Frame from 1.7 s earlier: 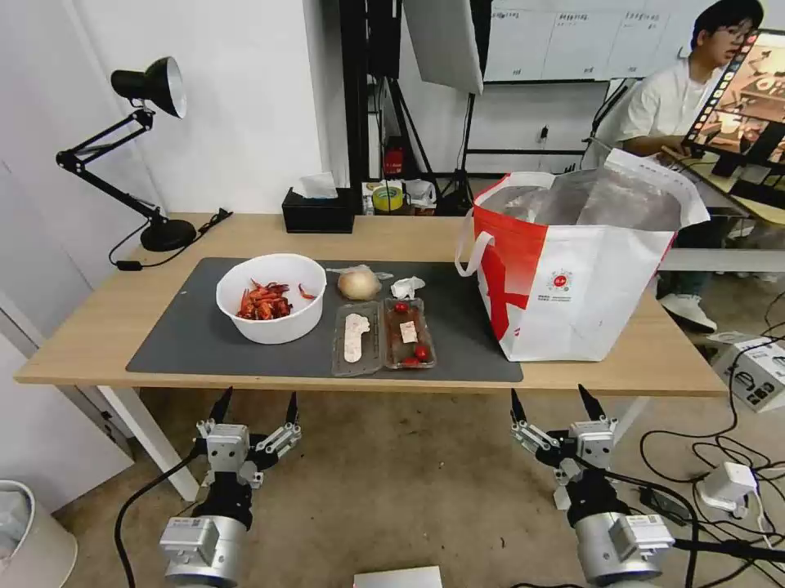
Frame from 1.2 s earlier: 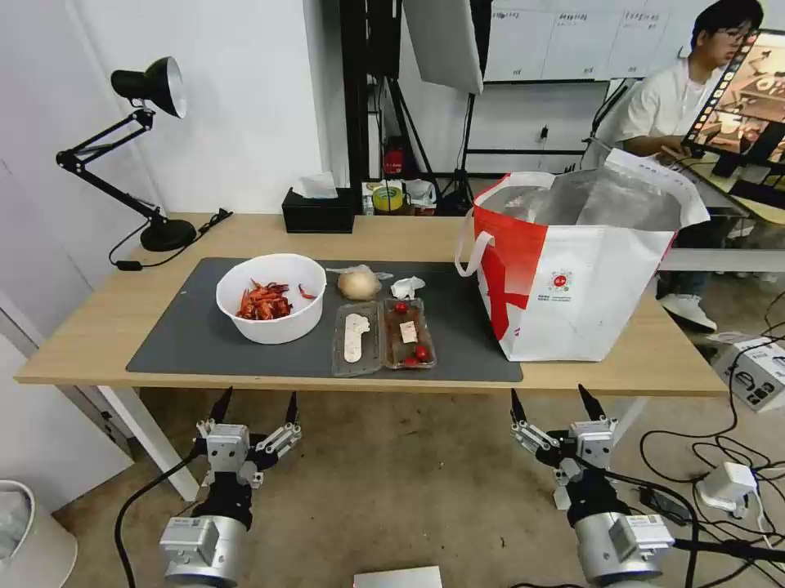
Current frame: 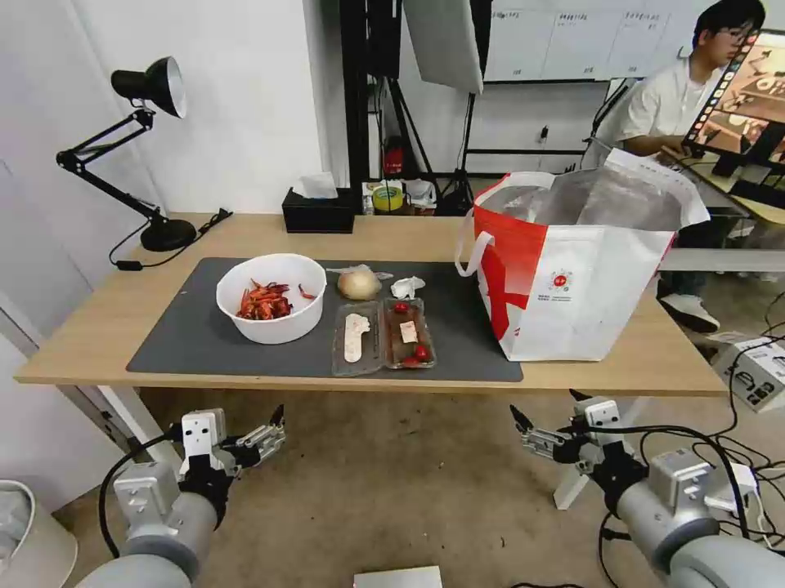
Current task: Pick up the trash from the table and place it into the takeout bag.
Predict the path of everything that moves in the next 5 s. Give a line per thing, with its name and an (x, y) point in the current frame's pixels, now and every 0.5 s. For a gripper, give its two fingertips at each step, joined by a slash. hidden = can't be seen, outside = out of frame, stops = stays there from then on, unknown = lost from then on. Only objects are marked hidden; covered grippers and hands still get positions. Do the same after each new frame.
robot's left gripper: (218, 414)/(281, 406) (222, 413)/(285, 404) (253, 385)/(303, 364) (304, 371)/(330, 332) (355, 392)/(385, 355) (375, 383)/(403, 345) (377, 380)/(403, 340) (373, 379)/(398, 339) (374, 376)/(397, 335) (367, 373)/(389, 332) (356, 359)/(376, 317)
robot's right gripper: (573, 392)/(513, 407) (572, 392)/(512, 407) (563, 382)/(503, 396) (569, 379)/(510, 391) (572, 381)/(516, 391) (578, 380)/(521, 389) (580, 382)/(522, 390) stops

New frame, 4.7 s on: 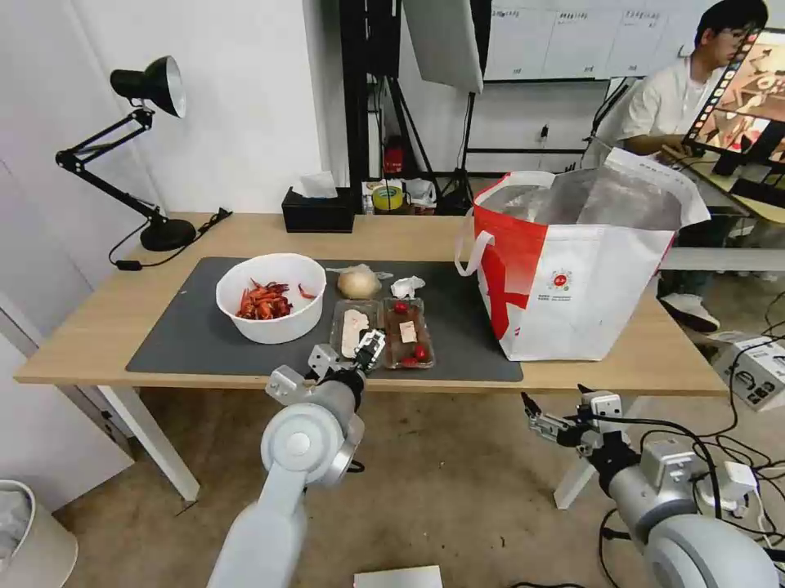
clear plastic clamshell box with tomatoes: (383, 334) (388, 330) (393, 330) (397, 330) stops
robot's left gripper: (361, 369)/(382, 328) (358, 348)/(377, 305) (363, 333)/(384, 292) (386, 332)/(410, 293) (389, 317)/(423, 288) (388, 300)/(419, 309) (401, 330)/(403, 331) (402, 340)/(402, 340) (398, 341)/(398, 341) (402, 340)/(403, 340) (391, 342)/(391, 342)
robot's right gripper: (581, 388)/(524, 395) (581, 389)/(524, 397) (583, 392)/(526, 400) (590, 395)/(531, 402) (595, 394)/(535, 401) (593, 382)/(533, 389) (592, 374)/(532, 381) (594, 361)/(535, 370) (544, 346)/(504, 338) (511, 322)/(483, 302) (460, 330)/(431, 307)

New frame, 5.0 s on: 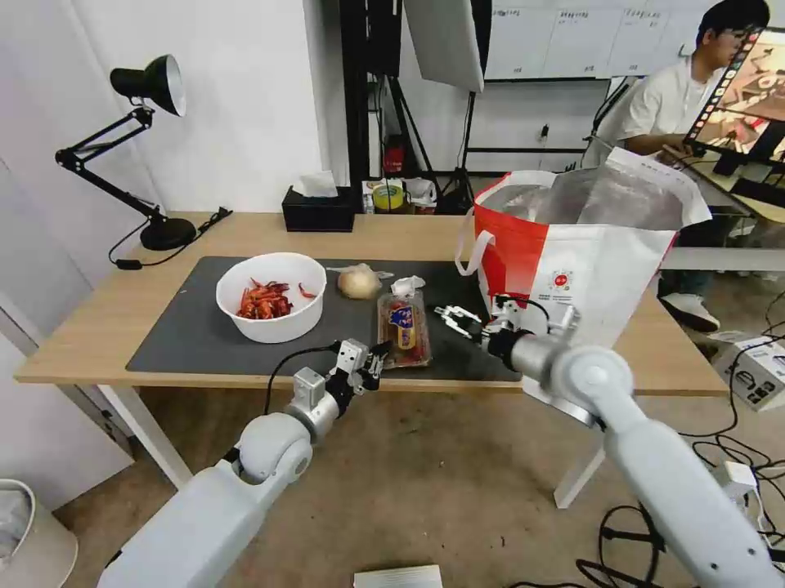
clear plastic clamshell box with tomatoes: (404, 331) (407, 332) (408, 332) (408, 332) (408, 332) (407, 332) (402, 334) (401, 335) (402, 323) (429, 266) (473, 183)
robot's left gripper: (391, 342)/(391, 342) (399, 338)/(399, 338) (399, 336)/(399, 337) (396, 333)/(396, 334) (395, 332)/(396, 332) (398, 334)/(398, 334) (395, 333)/(396, 333) (384, 336)/(385, 336) (347, 331)/(348, 331) (309, 340)/(336, 349) (268, 339)/(322, 354)
robot's right gripper: (460, 330)/(431, 307) (446, 327)/(415, 306) (438, 321)/(406, 300) (428, 323)/(393, 304) (425, 328)/(390, 309) (419, 330)/(387, 313) (413, 327)/(398, 320) (410, 326)/(410, 326) (413, 311)/(413, 311) (415, 276)/(415, 276) (491, 152)/(491, 152)

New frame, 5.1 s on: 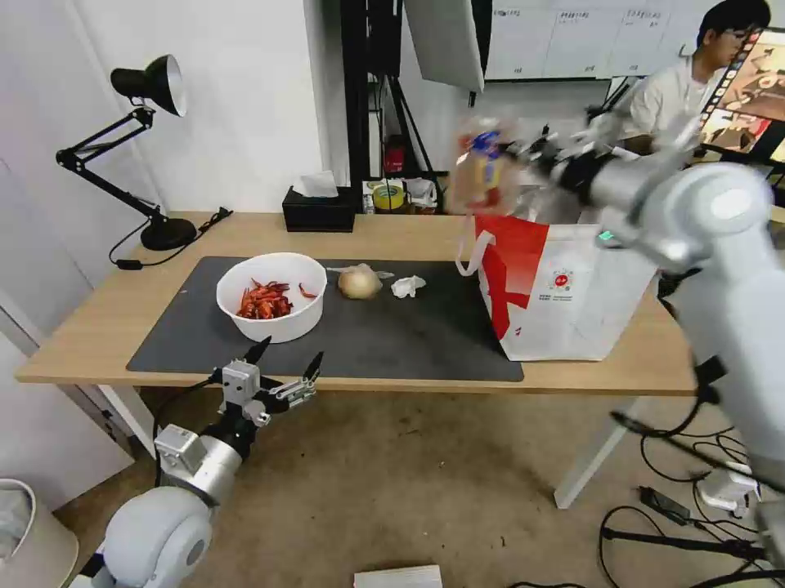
clear plastic clamshell box with tomatoes: (482, 167) (562, 165) hidden hidden hidden hidden hidden hidden hidden hidden hidden
robot's left gripper: (266, 339)/(320, 354) (273, 339)/(328, 354) (284, 351)/(338, 365) (288, 351)/(342, 365) (284, 349)/(339, 362) (261, 343)/(319, 356) (238, 356)/(298, 369) (227, 378)/(287, 388) (230, 401)/(287, 408) stops
robot's right gripper: (519, 138)/(519, 137) (613, 138)/(613, 138) (603, 180)/(603, 180) (591, 199)/(590, 198) (604, 202)/(586, 185) (592, 174)/(550, 163) (554, 244)/(503, 258) (546, 326)/(496, 337) (541, 373)/(492, 381) (536, 383)/(489, 389) (526, 375)/(480, 382)

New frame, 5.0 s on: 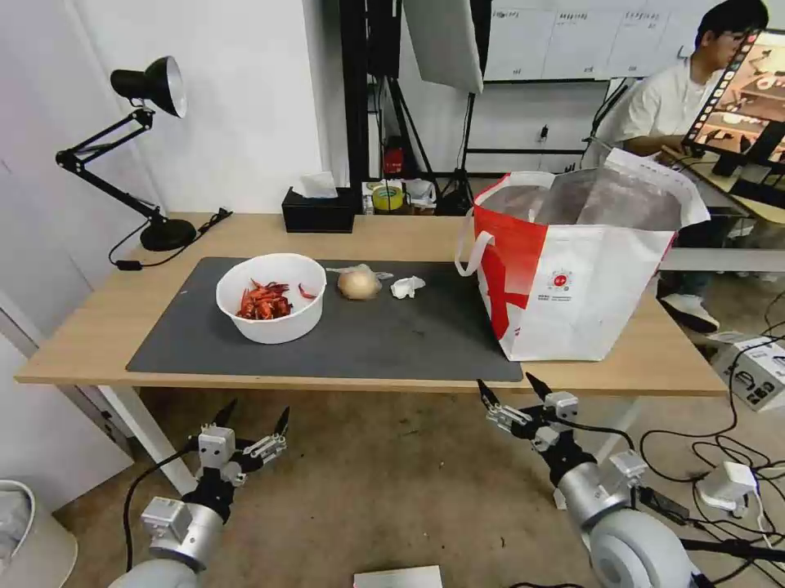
crumpled white tissue: (407, 287) (407, 287) (407, 287) (407, 287) (407, 287) (407, 286) (408, 285) (413, 278) (418, 254) (449, 216) (563, 159)
robot's left gripper: (234, 401)/(288, 409) (235, 387)/(291, 396) (223, 395)/(282, 401) (214, 398)/(274, 405) (213, 397)/(274, 404) (215, 396)/(275, 402) (218, 397)/(278, 403) (221, 397)/(281, 404) (222, 395)/(283, 402) (225, 397)/(286, 406) (234, 398)/(295, 408)
robot's right gripper: (526, 375)/(480, 382) (475, 314)/(431, 323) (436, 271)/(392, 276) (432, 276)/(389, 280) (430, 276)/(389, 280) (422, 280)/(386, 284) (417, 287)/(396, 289) (412, 288)/(412, 288) (393, 275)/(393, 275) (446, 208)/(445, 208) (560, 161)/(560, 161)

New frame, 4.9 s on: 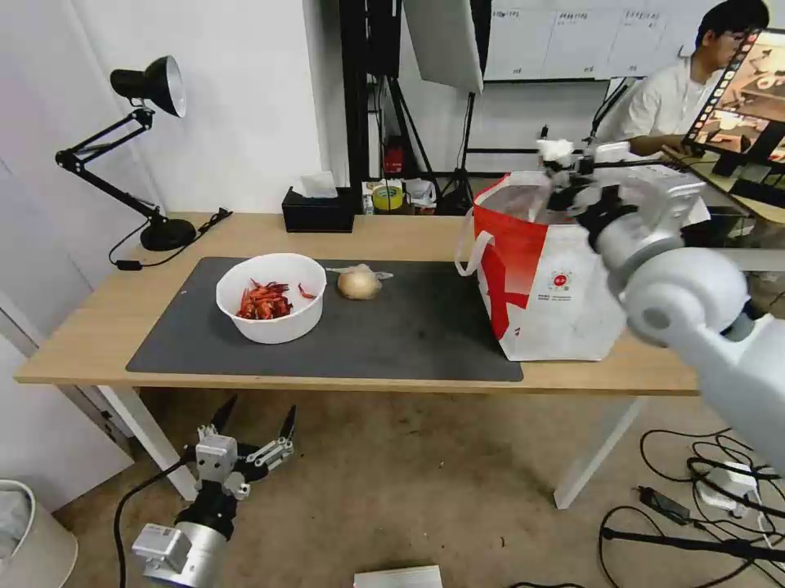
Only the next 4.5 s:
crumpled white tissue: (556, 152) (577, 178) (574, 185) (572, 186) hidden hidden hidden hidden hidden hidden
robot's right gripper: (540, 158)/(540, 158) (570, 189)/(569, 189) (566, 198)/(565, 198) (584, 197)/(552, 197) (551, 157)/(498, 164) (506, 246)/(456, 265) (501, 336)/(453, 354) (504, 366)/(455, 381) (488, 340)/(441, 354) (414, 268)/(372, 280)

